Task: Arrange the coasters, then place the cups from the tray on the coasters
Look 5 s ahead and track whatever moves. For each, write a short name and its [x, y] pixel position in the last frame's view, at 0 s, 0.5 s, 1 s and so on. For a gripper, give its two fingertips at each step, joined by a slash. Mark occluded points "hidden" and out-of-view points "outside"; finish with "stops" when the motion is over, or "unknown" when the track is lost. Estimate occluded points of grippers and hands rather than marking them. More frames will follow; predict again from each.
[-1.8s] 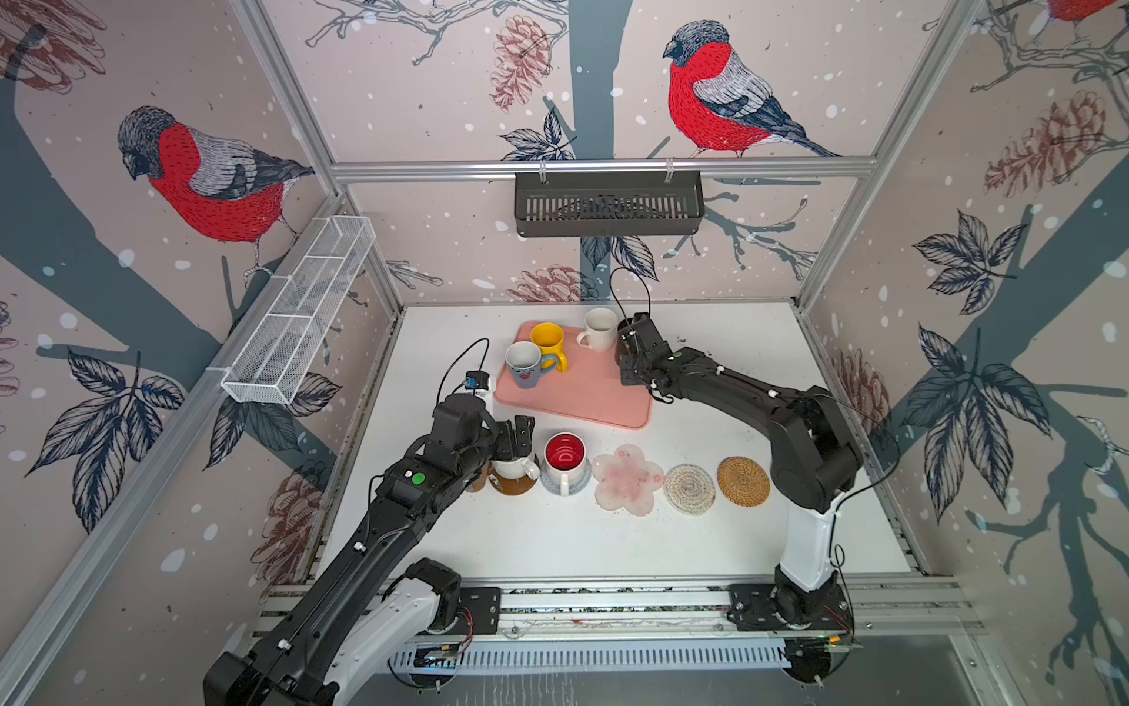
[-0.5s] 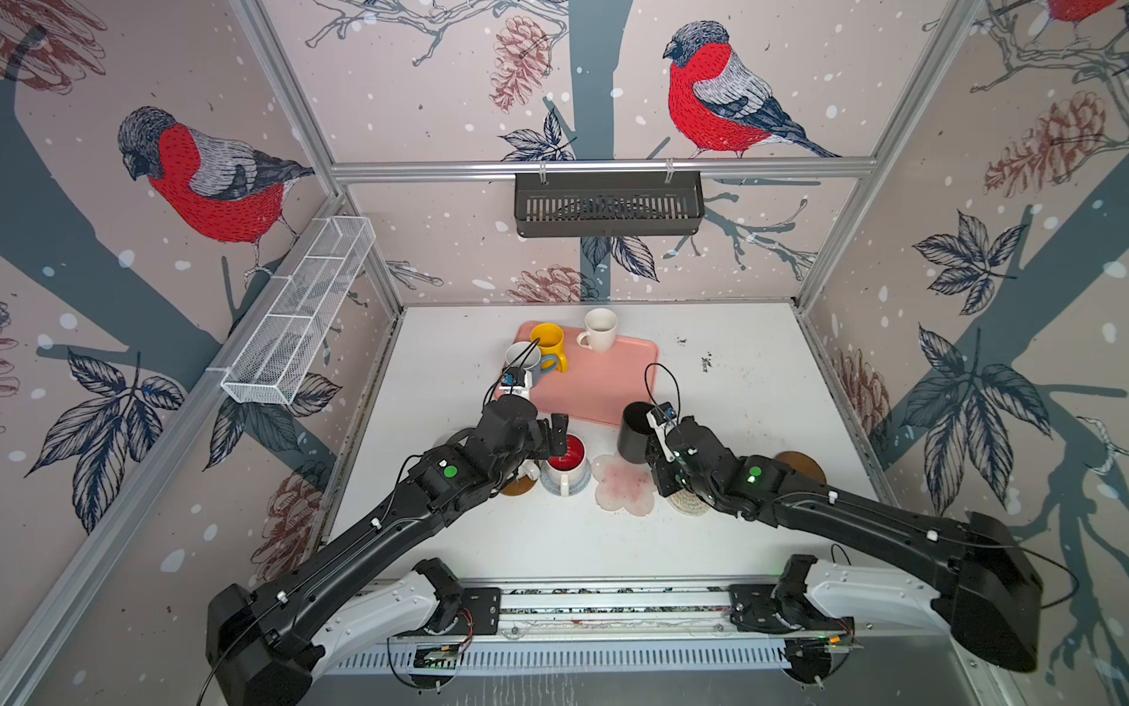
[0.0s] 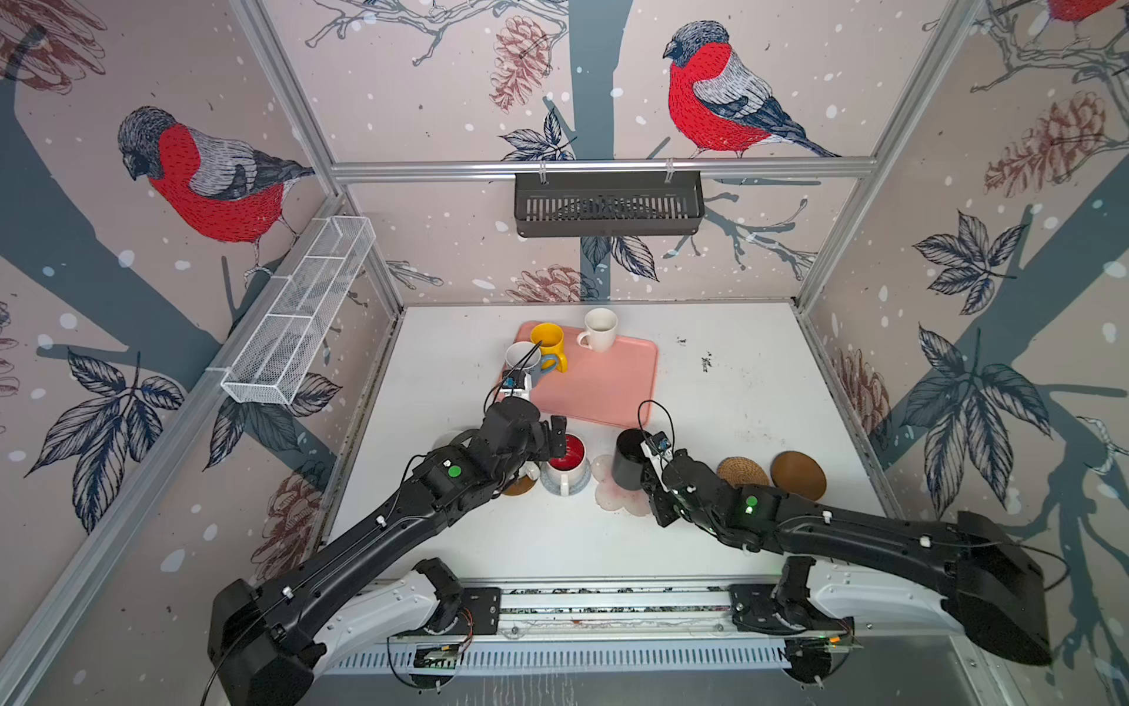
robot's left gripper: [518, 420]/[565, 420] [517, 421]/[563, 421] [518, 421]/[564, 421] [518, 419]/[564, 420] [517, 412]/[564, 412] [512, 382]/[555, 380] [520, 367]/[548, 365] [546, 345]/[566, 342] [557, 347]/[571, 344] stops
robot's right gripper: [643, 485]/[649, 481] [642, 486]/[648, 482] [640, 487]/[647, 483] [636, 485]/[643, 481] [628, 483]/[652, 469] [636, 448]/[665, 435] [653, 417]/[682, 412] stops

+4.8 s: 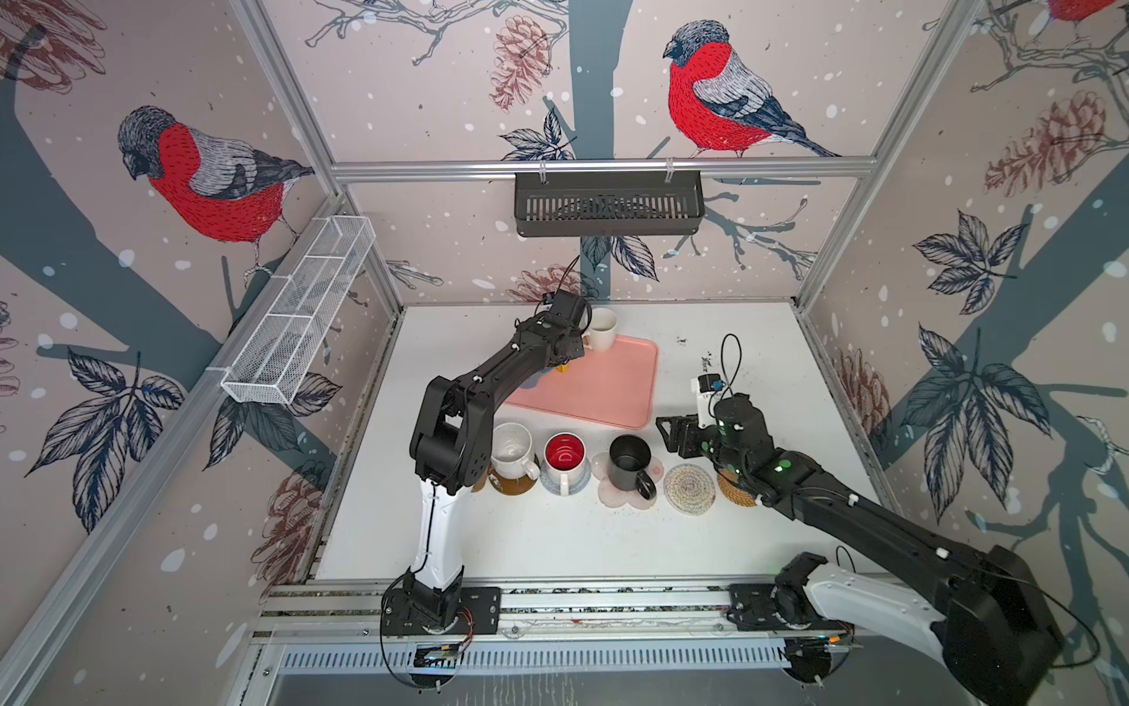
robot's left gripper: [556, 348]/[568, 346] [554, 347]/[564, 345] [552, 350]/[562, 348] [551, 352]/[560, 350] [548, 361]/[557, 359] [546, 365]/[555, 363] [547, 369]/[556, 368] [544, 376]/[553, 375] [541, 372]/[551, 371] [526, 378]/[548, 375] [525, 387]/[550, 383]

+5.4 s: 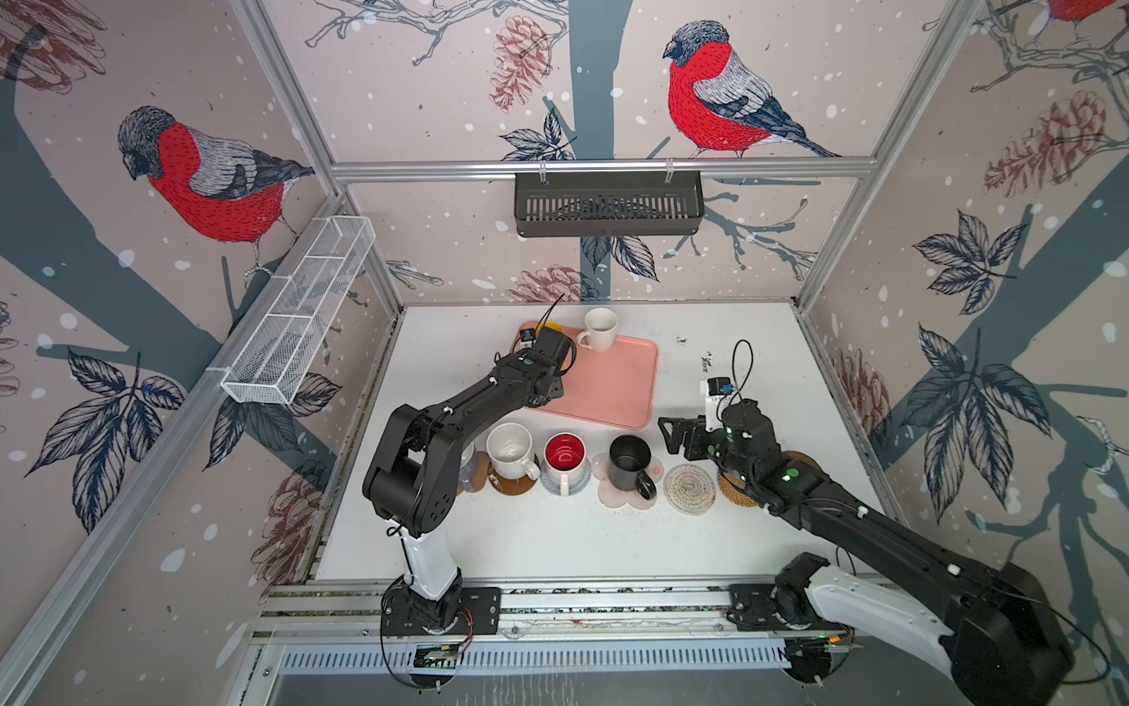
light blue patterned mug: hidden hidden hidden hidden hidden hidden [570, 348] [611, 359] [663, 374] [695, 409] [704, 443]
robot's left gripper: [525, 388]/[548, 384] [527, 386]/[545, 383] [531, 384]/[542, 381] [533, 383]/[539, 382] [531, 380]/[537, 379] [529, 369]/[536, 368] [558, 366]/[565, 367] [607, 379]/[615, 381] [648, 398]/[656, 401] [676, 427]/[684, 432] [687, 459]/[694, 464]
robot's right gripper: [660, 420]/[697, 418] [660, 421]/[697, 419] [660, 421]/[697, 419] [660, 421]/[697, 419] [660, 421]/[697, 419] [662, 417]/[700, 415] [686, 398]/[725, 404] [733, 387]/[769, 408] [758, 387]/[791, 415] stops

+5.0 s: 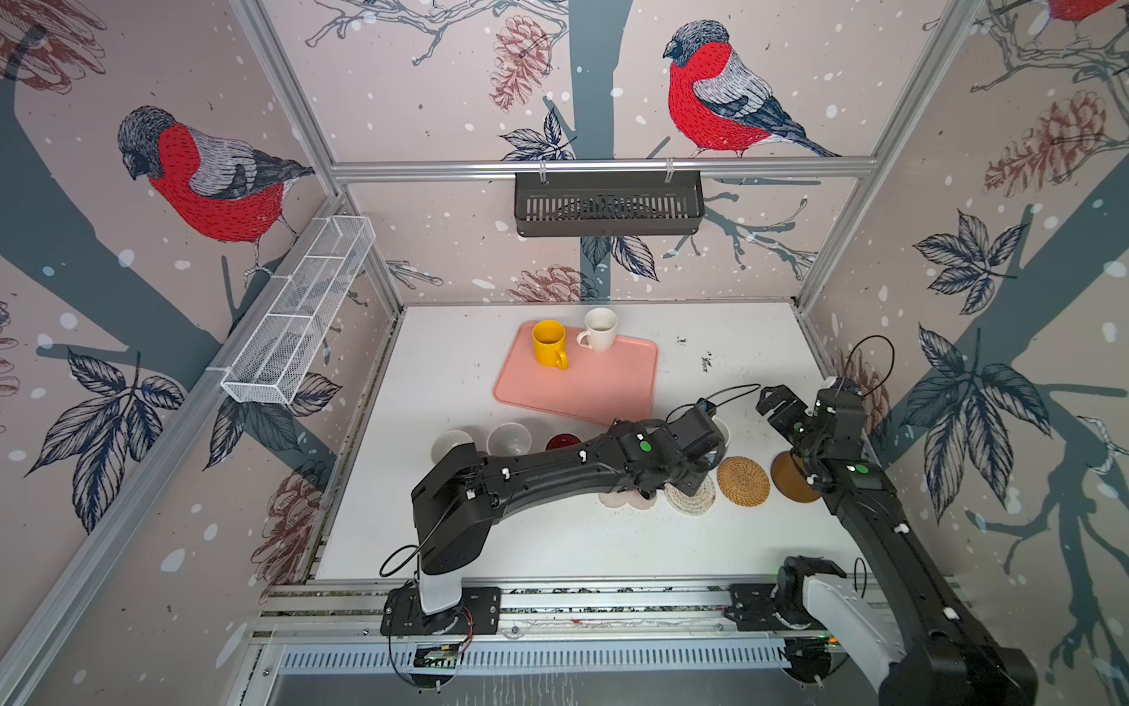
light blue patterned mug: [704, 443] [702, 461] [699, 463] [696, 465] [695, 467] [695, 468] [693, 468] [695, 471] stops
robot's left gripper: [687, 460]/[694, 464] [685, 476]/[692, 480] [680, 483]/[688, 488] [682, 485]/[689, 489] [680, 487]/[687, 491] [679, 488]/[687, 492] [679, 486]/[695, 496] [673, 473]/[708, 494] [651, 442]/[698, 467] [547, 394]/[595, 399] [483, 386]/[531, 381]
robot's right gripper: [764, 390]/[797, 420] [764, 392]/[795, 423] [763, 394]/[795, 424] [762, 395]/[793, 425] [761, 394]/[792, 424] [760, 393]/[791, 423] [759, 393]/[790, 422] [758, 393]/[789, 422] [736, 385]/[770, 404] [664, 359]/[704, 368] [597, 345]/[633, 342]

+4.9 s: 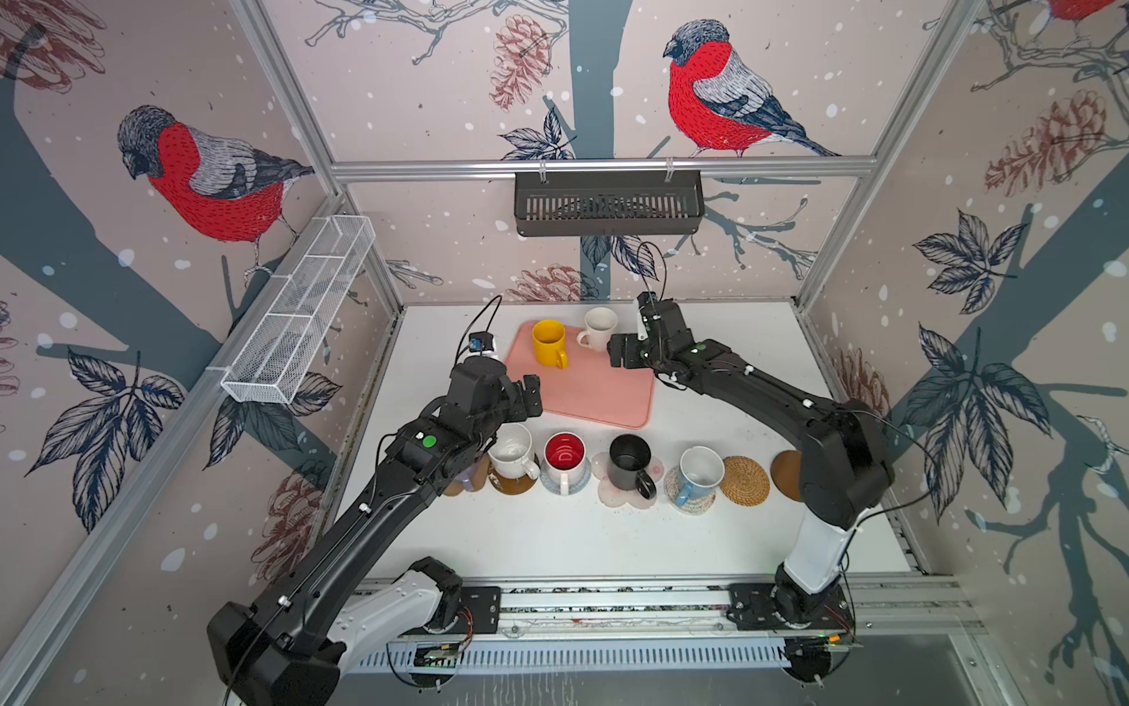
yellow mug: [550, 344] [550, 344] [550, 344] [550, 344] [550, 344] [554, 341] [554, 341] [555, 333] [574, 330] [613, 345] [682, 356]
robot's left gripper: [490, 385]/[538, 381] [477, 406]/[522, 399] [475, 406]/[520, 399] [477, 411]/[521, 404] [477, 412]/[520, 405] [478, 411]/[522, 404] [478, 409]/[521, 402] [478, 409]/[521, 403] [494, 401]/[537, 398] [520, 395]/[566, 399] [553, 395]/[598, 402]
robot's right gripper: [607, 346]/[644, 344] [569, 349]/[598, 344] [553, 358]/[577, 352] [549, 360]/[569, 355] [555, 359]/[567, 356] [558, 358]/[563, 357] [556, 357]/[562, 355] [559, 348]/[565, 347] [579, 349]/[585, 348] [621, 368]/[628, 366] [686, 380]/[693, 379]

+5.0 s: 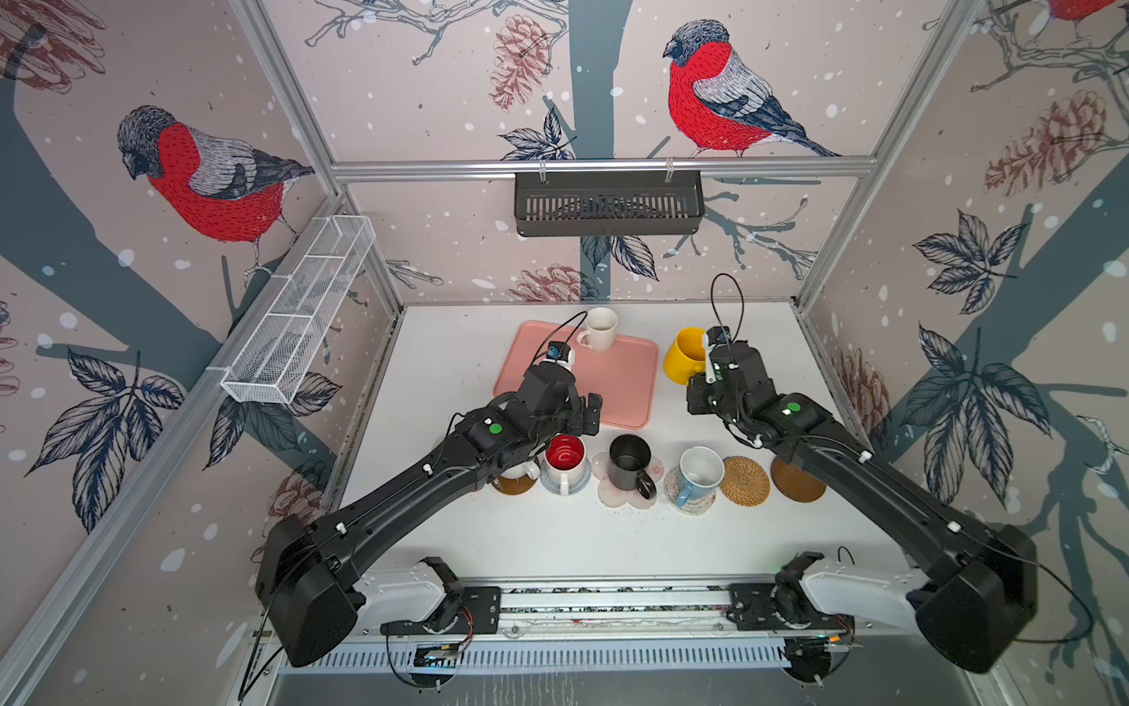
yellow mug: [686, 357] [735, 382] [756, 415] [763, 442] [760, 456] [757, 461] [755, 464] [751, 466] stops
robot's left gripper: [556, 395]/[601, 402] [576, 392]/[621, 401] [570, 404]/[615, 413] [566, 412]/[611, 420] [565, 413]/[609, 421] [563, 416]/[607, 424] [561, 417]/[605, 425] [559, 417]/[603, 425] [559, 415]/[604, 422] [561, 399]/[606, 406] [551, 364]/[589, 366]
robot's right gripper: [690, 381]/[698, 381] [736, 407]/[744, 408] [755, 439]/[762, 442] [749, 464]/[757, 468] [749, 479]/[757, 483] [747, 489]/[754, 493] [744, 491]/[751, 496] [738, 488]/[751, 495] [735, 483]/[754, 494] [738, 472]/[756, 484] [746, 454]/[764, 465]

